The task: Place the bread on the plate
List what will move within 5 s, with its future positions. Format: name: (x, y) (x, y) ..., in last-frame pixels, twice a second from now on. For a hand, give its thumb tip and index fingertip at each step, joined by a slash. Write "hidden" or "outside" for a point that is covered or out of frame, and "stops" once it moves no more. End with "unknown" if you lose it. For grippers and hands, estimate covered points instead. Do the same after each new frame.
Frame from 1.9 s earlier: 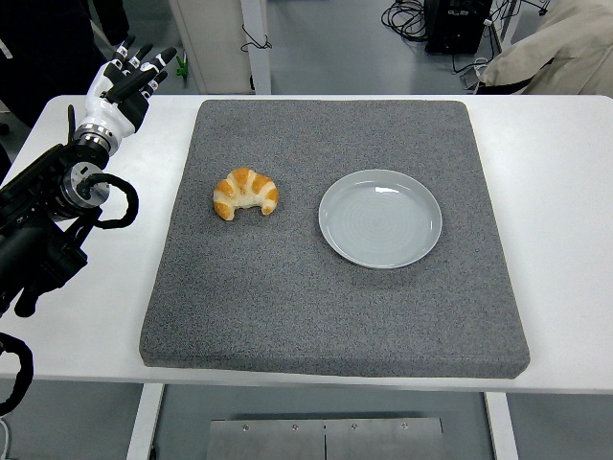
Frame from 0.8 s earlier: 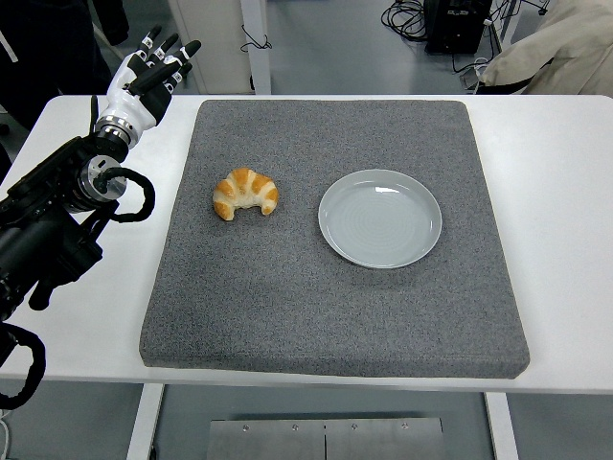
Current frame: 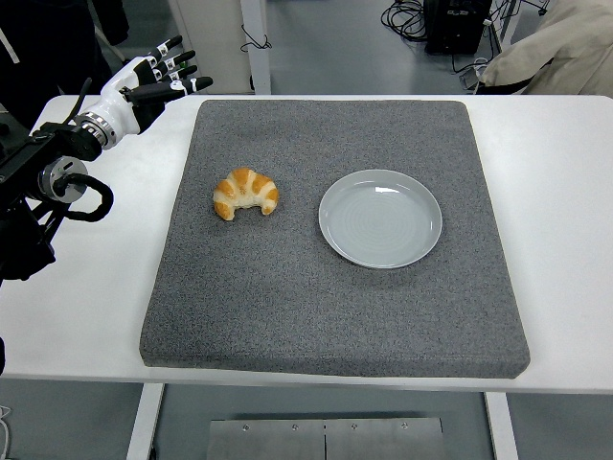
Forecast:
croissant: (246, 193) (246, 193) (246, 193) (246, 193) (246, 193) (246, 193) (246, 193) (246, 190) (247, 186) (250, 163) (252, 117)
black and white robot hand: (212, 81)/(181, 38) (224, 120)/(213, 50) (232, 160)/(232, 80) (246, 189)/(253, 109) (251, 203)/(264, 124) (247, 212)/(263, 134) (251, 212)/(265, 136) (253, 208)/(267, 145) (255, 201)/(269, 162) (257, 178)/(272, 140) (261, 132)/(277, 92)

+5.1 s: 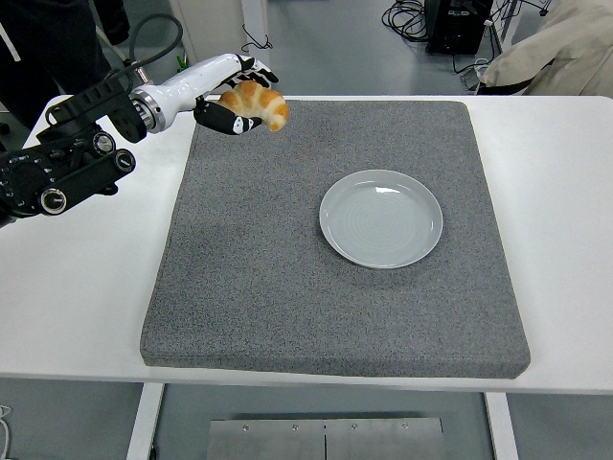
croissant: (253, 105) (300, 100) (353, 128) (368, 159) (377, 186) (374, 213) (375, 225) (375, 233) stops
black and white robot hand: (262, 121)/(278, 80) (307, 115)/(329, 70) (358, 144)/(386, 101) (374, 175)/(406, 133) (382, 202)/(416, 161) (379, 228)/(412, 190) (379, 240)/(412, 203) (380, 248)/(414, 207) (375, 249)/(414, 183) (366, 218)/(398, 133) (346, 153)/(355, 68)

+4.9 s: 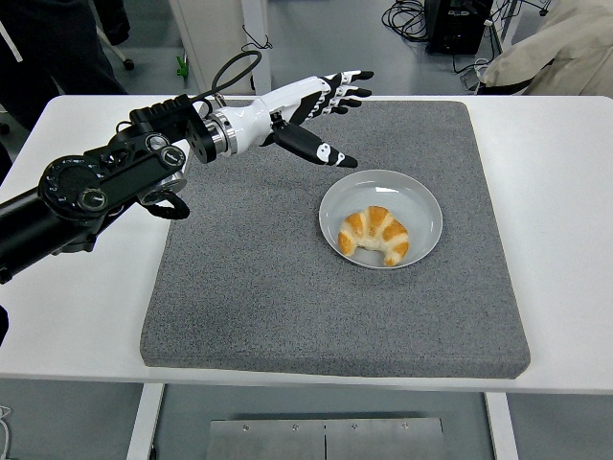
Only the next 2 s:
black and white robot hand: (356, 164)/(373, 74) (316, 123)/(304, 51) (279, 103)/(253, 51) (240, 90)/(205, 58) (213, 82)/(172, 58)

